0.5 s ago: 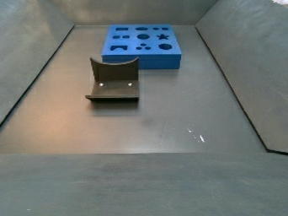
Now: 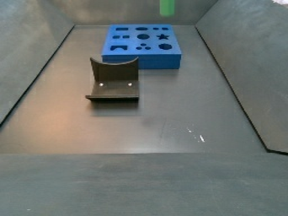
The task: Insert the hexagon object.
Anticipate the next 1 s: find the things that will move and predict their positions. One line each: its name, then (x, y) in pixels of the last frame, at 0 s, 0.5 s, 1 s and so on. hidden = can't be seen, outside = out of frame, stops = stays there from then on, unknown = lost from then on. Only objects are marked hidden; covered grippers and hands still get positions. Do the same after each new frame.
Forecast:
green hexagonal peg: (167, 5) (169, 29) (168, 29)

